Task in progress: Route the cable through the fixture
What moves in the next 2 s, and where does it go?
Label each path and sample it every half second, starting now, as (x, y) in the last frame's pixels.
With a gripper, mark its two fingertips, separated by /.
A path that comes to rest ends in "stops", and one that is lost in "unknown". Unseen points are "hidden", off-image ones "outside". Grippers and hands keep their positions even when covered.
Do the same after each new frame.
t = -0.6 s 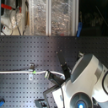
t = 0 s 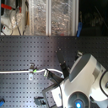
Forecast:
robot's right gripper: (65, 49)/(66, 48) (64, 46)/(65, 46) (63, 44)/(64, 44) (63, 43)/(64, 42) (61, 42)/(62, 41)

